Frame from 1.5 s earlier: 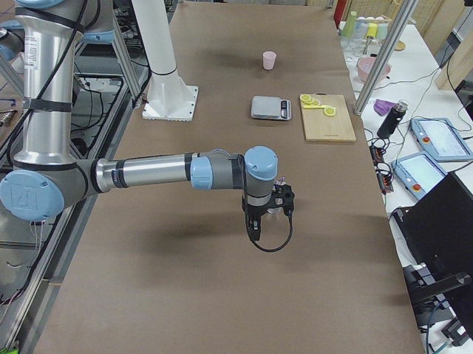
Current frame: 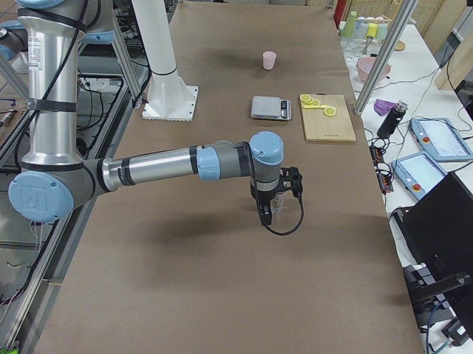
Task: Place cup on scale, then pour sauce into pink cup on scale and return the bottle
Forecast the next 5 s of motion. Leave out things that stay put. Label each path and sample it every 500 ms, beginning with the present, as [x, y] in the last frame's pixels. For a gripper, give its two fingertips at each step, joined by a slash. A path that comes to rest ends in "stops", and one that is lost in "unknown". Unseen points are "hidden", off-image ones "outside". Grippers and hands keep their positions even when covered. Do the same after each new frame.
pink cup: [269, 60] [269, 60] [269, 60] [269, 60] [269, 60] [269, 60] [269, 60] [272, 61] [275, 64] [277, 73] [275, 81]
robot's left gripper: outside outside outside [286, 12]/[283, 19] [277, 37]/[275, 45] [273, 46]/[271, 51] [274, 49]/[272, 53] [274, 51]/[274, 52] [279, 54]/[279, 54] [277, 65]/[277, 66] [272, 74]/[272, 74]

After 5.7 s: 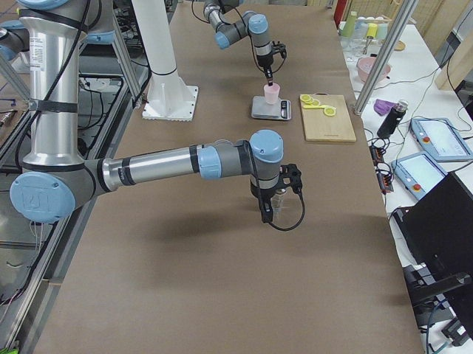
robot's left gripper: [270, 86]/[270, 87] [270, 89]/[270, 89] [270, 89]/[270, 89] [269, 89]/[269, 90] [269, 90]/[269, 90] [268, 87]/[268, 92] [272, 67]/[272, 77] [278, 37]/[275, 47] [287, 13]/[282, 23] outside/[279, 10] outside/[276, 1]
robot's right gripper: [260, 196]/[265, 219] [260, 196]/[265, 219] [260, 196]/[265, 219] [260, 196]/[265, 220] [259, 196]/[264, 220] [259, 195]/[264, 219] [261, 188]/[267, 211] [256, 163]/[259, 184] [250, 156]/[251, 176] [245, 167]/[244, 186] [252, 177]/[251, 194]

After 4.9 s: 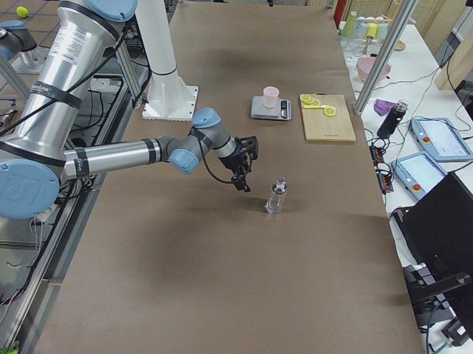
robot's right gripper: [250, 174]/[249, 192] [259, 190]/[258, 208] [265, 190]/[264, 207] [272, 191]/[271, 208] [274, 194]/[273, 211] [277, 194]/[276, 211] [278, 196]/[277, 212] [279, 199]/[278, 213] [279, 200]/[279, 212] stops

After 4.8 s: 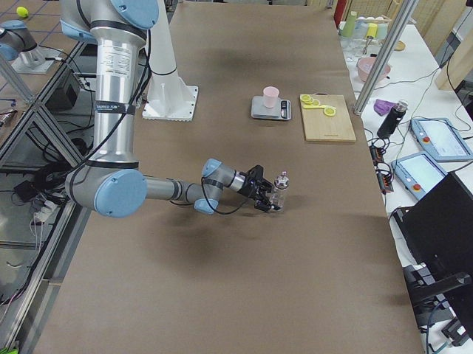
clear glass sauce bottle with metal spout: [279, 192] [280, 190] [282, 183] [284, 173] [286, 163] [284, 146] [280, 129] [276, 118] [274, 110] [274, 107] [275, 104]
robot's left gripper: outside outside/[273, 0] outside outside outside outside outside outside stops
robot's right gripper: [280, 197]/[279, 209] [282, 195]/[281, 207] [283, 191]/[283, 203] [284, 185]/[285, 195] [288, 171]/[291, 180] [287, 162]/[290, 167] [281, 142]/[284, 142] [277, 130]/[280, 128] [277, 124]/[280, 119] [278, 120]/[280, 113] [279, 119]/[281, 111]

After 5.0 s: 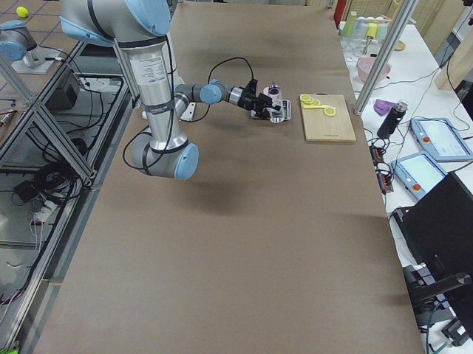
clear glass sauce bottle with metal spout: [275, 104] [276, 103] [277, 102] [278, 101] [279, 100] stops
robot's right gripper: [279, 119]/[281, 110] [278, 119]/[280, 109] [278, 118]/[281, 108] [280, 116]/[282, 105] [282, 114]/[284, 103] [284, 113]/[286, 102] [285, 112]/[287, 101] stops

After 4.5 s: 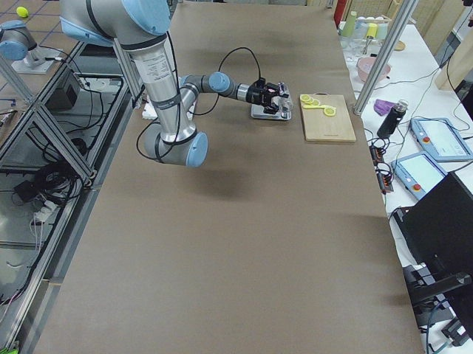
clear glass sauce bottle with metal spout: [285, 98] [282, 98] [280, 99] [278, 99] [277, 104] [277, 110] [279, 119] [279, 132] [278, 146] [278, 158] [278, 167]
robot's right gripper: [287, 111]/[289, 99] [287, 111]/[289, 100] [284, 115]/[286, 106] [278, 116]/[280, 108] [276, 118]/[278, 113] [275, 126]/[277, 124] [277, 136]/[279, 139] [278, 143]/[281, 151] [278, 152]/[280, 163] [277, 163]/[279, 174] [278, 171]/[279, 182]

